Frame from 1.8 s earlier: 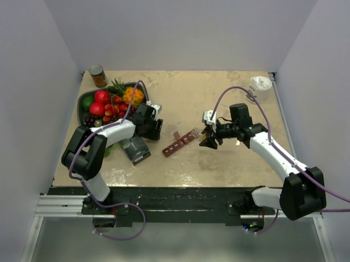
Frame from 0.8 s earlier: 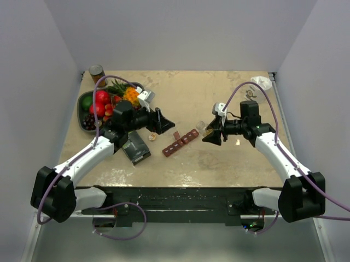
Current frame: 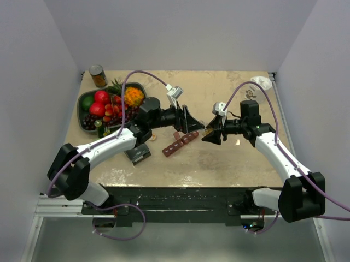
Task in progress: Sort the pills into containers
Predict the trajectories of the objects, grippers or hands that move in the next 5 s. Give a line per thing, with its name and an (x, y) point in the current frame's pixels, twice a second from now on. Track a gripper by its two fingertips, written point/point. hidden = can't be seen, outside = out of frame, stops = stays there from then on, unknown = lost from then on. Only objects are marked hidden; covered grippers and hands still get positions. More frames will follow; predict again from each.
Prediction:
clear pill bottle: (205, 129) (205, 129) (205, 129) (204, 130) (204, 130) (205, 128) (216, 85) (257, 18) (236, 55) (202, 119) (191, 138)
robot's left gripper: (196, 121)/(204, 126) (199, 123)/(204, 126) (199, 125)/(203, 127) (198, 126)/(202, 128) (197, 127)/(201, 128) (196, 127)/(200, 128) (161, 97)/(172, 103) (145, 105)/(160, 112) (145, 109)/(160, 118) (138, 116)/(155, 126) (126, 115)/(145, 124)
robot's right gripper: (202, 138)/(204, 129) (202, 138)/(204, 129) (202, 138)/(204, 129) (202, 139)/(204, 130) (202, 139)/(204, 130) (201, 139)/(203, 130) (203, 117)/(205, 107) (240, 25)/(252, 17) (229, 58)/(235, 47) (201, 126)/(202, 116) (196, 146)/(195, 137)

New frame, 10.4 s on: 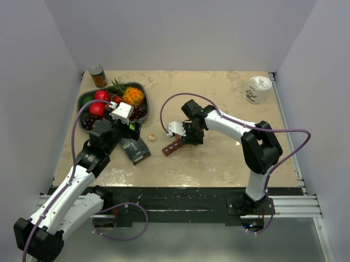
clear pill bottle: hidden hidden hidden hidden hidden hidden hidden hidden hidden (235, 50) (242, 60)
robot's left gripper: (122, 114)/(141, 122) (122, 114)/(141, 122) (122, 114)/(141, 123) (122, 114)/(141, 123) (122, 114)/(141, 123) (122, 114)/(141, 123) (122, 114)/(141, 123) (122, 114)/(141, 123) (121, 114)/(140, 122) (113, 115)/(134, 121) (114, 115)/(134, 121)
robot's right gripper: (195, 144)/(194, 135) (195, 144)/(194, 134) (195, 144)/(194, 135) (195, 144)/(194, 135) (195, 144)/(194, 135) (195, 144)/(193, 135) (195, 144)/(193, 135) (193, 144)/(192, 135) (189, 139)/(189, 129) (206, 81)/(213, 69) (234, 62)/(243, 51)

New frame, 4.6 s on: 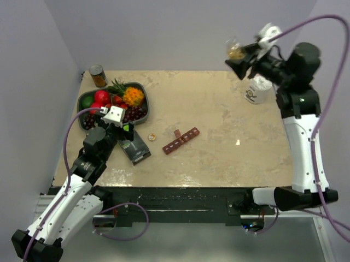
clear pill bottle: (235, 50) (232, 76) (204, 119) (197, 128) (190, 136) (189, 136) (188, 136) (187, 136) hidden hidden hidden
robot's right gripper: (226, 60)/(236, 49) (225, 75)/(233, 65) (206, 131)/(207, 121) (201, 142)/(201, 132) (198, 146)/(197, 136) (196, 143)/(195, 134) stops

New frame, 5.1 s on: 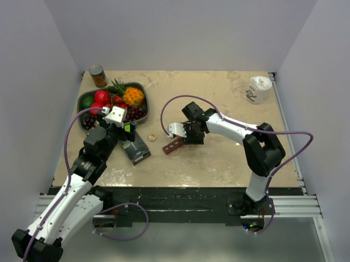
robot's left gripper: (116, 115)/(136, 122) (116, 115)/(136, 122) (116, 115)/(136, 122) (116, 115)/(136, 122) (116, 115)/(136, 122) (116, 115)/(137, 122) (131, 123)/(148, 130) (140, 125)/(156, 131) (144, 129)/(159, 134) (148, 132)/(164, 138) (149, 133)/(162, 139)
robot's right gripper: (196, 143)/(195, 133) (195, 142)/(194, 133) (195, 144)/(194, 134) (194, 143)/(193, 133) (193, 143)/(193, 134) (192, 141)/(192, 132) (199, 130)/(201, 120) stops

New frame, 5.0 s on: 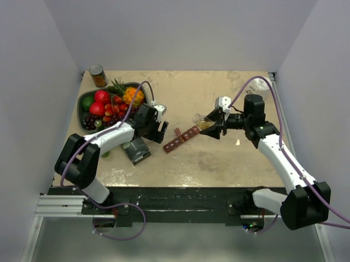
clear pill bottle: (203, 122) (203, 122) (203, 122) (203, 122) (203, 122) (203, 123) (203, 124) (204, 126) (202, 131) (199, 135) (199, 136)
small gold bottle cap: hidden hidden hidden hidden hidden hidden hidden (178, 133) (183, 134) (189, 135) (190, 135)
robot's left gripper: (149, 133)/(162, 139) (148, 134)/(159, 139) (148, 135)/(158, 139) (150, 134)/(158, 138) (150, 134)/(157, 137) (152, 130)/(159, 133) (163, 124)/(169, 127) (174, 127)/(178, 129) (183, 126)/(185, 128) (190, 130)/(192, 132) (191, 130)/(193, 131)
robot's right gripper: (200, 131)/(201, 120) (200, 131)/(201, 121) (200, 131)/(201, 121) (200, 131)/(202, 121) (200, 131)/(202, 121) (200, 132)/(202, 121) (201, 133)/(202, 122) (202, 135)/(204, 125) (205, 140)/(207, 130) (199, 144)/(201, 133) (200, 145)/(201, 135)

